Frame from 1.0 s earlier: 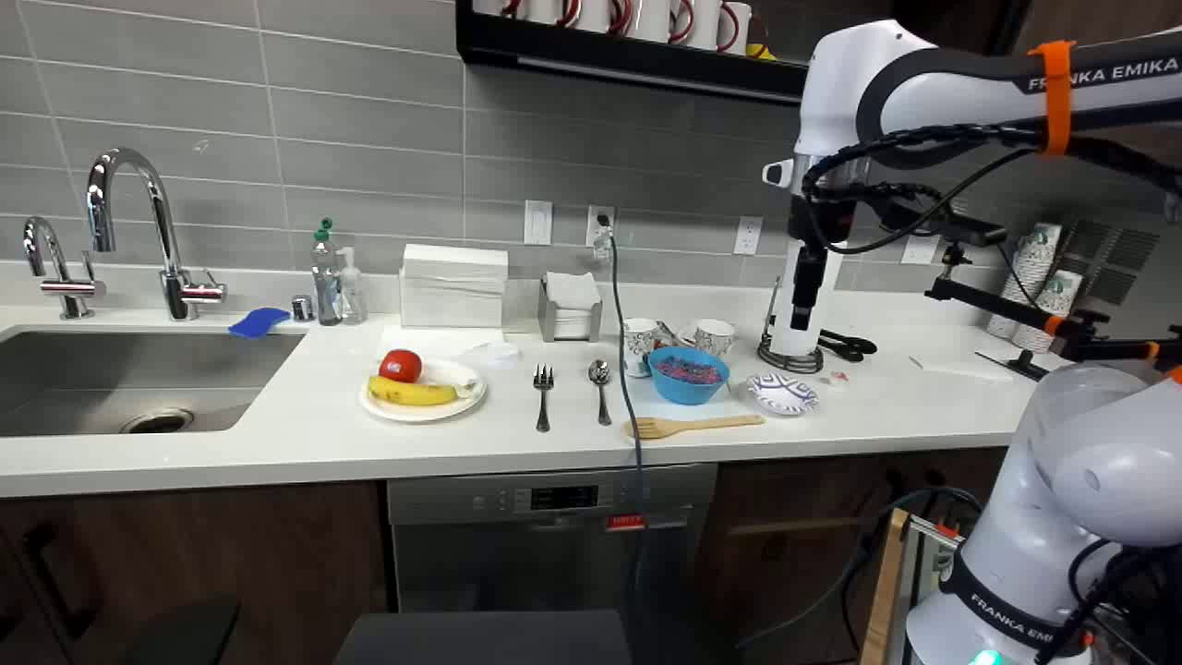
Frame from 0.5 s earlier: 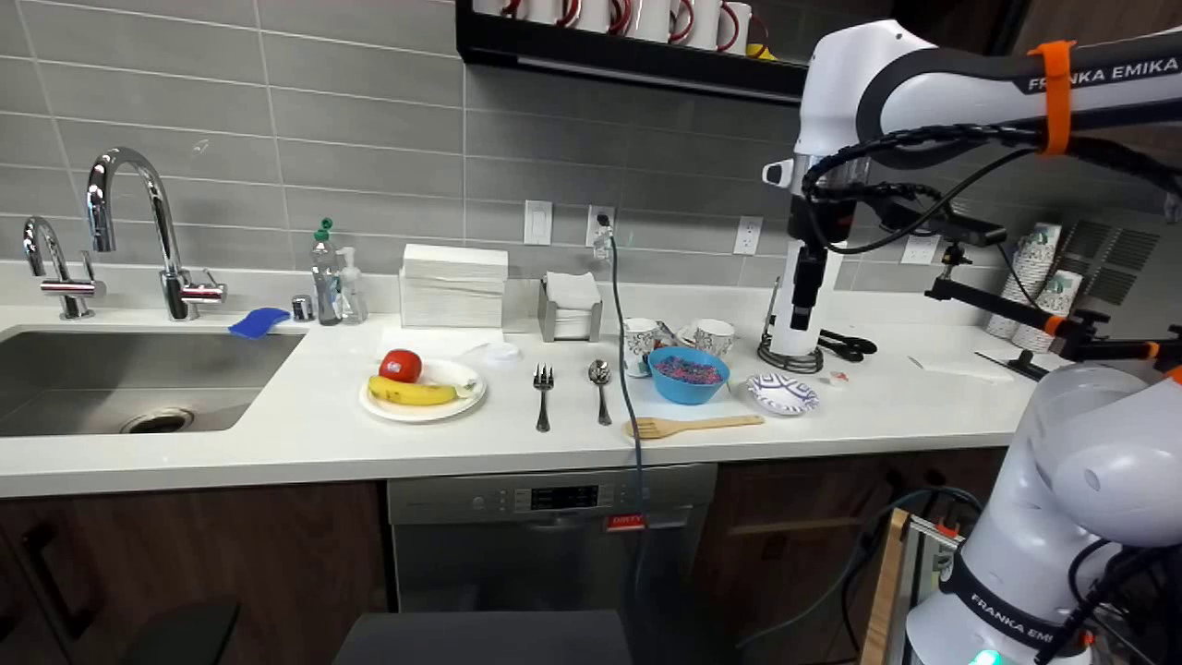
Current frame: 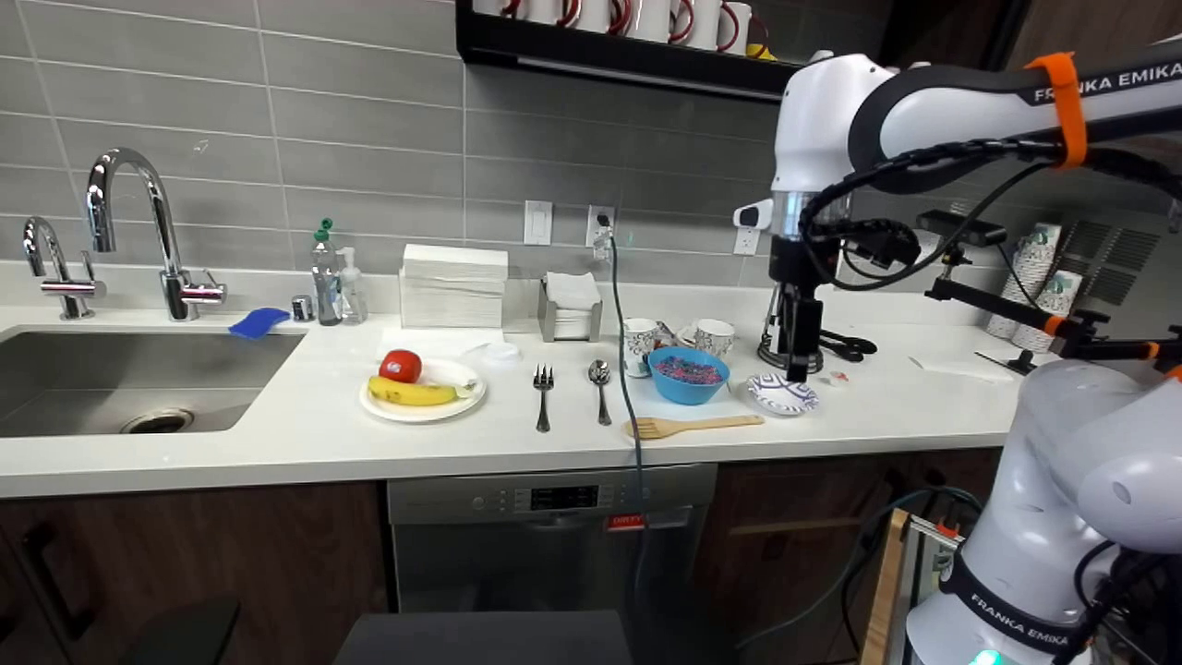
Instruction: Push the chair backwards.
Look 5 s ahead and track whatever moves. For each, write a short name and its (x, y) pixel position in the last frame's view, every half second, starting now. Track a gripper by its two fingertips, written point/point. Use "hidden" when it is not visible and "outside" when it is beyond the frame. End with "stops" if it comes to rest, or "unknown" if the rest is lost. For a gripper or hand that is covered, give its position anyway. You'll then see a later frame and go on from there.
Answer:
gripper: (786, 353)/(796, 379) (776, 481)/(805, 507) (754, 601)/(758, 605) (742, 608)/(743, 609) outside outside outside outside outside outside outside

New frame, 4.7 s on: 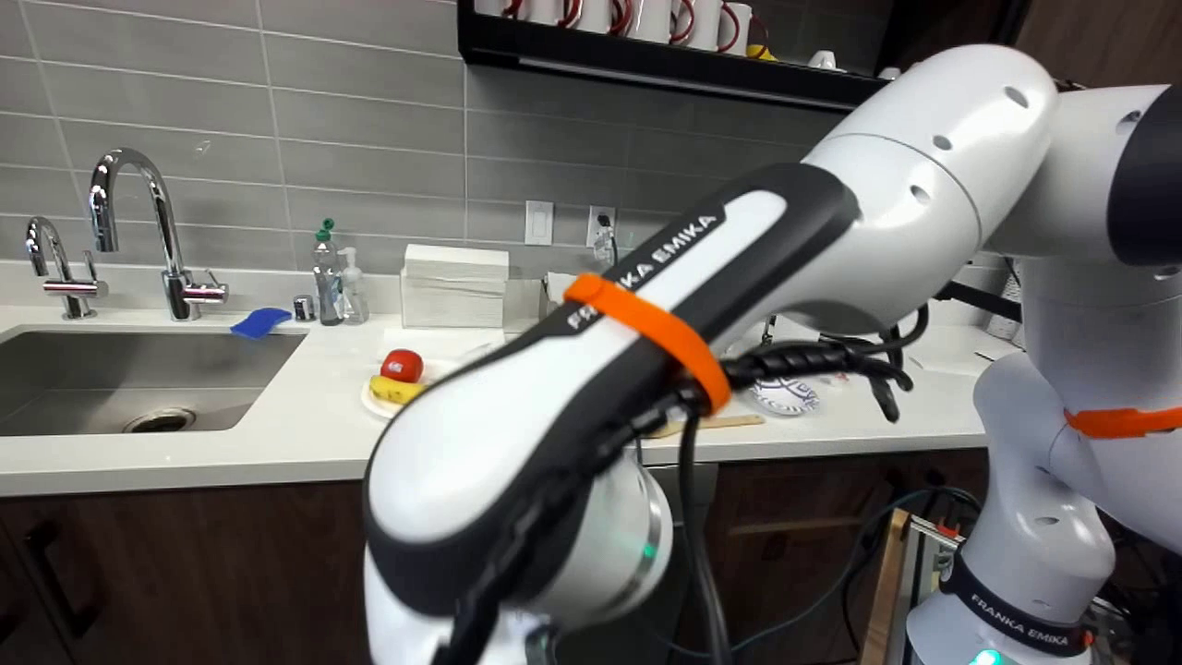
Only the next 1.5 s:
gripper: outside outside (679, 575)/(710, 584) (736, 405)/(807, 425)

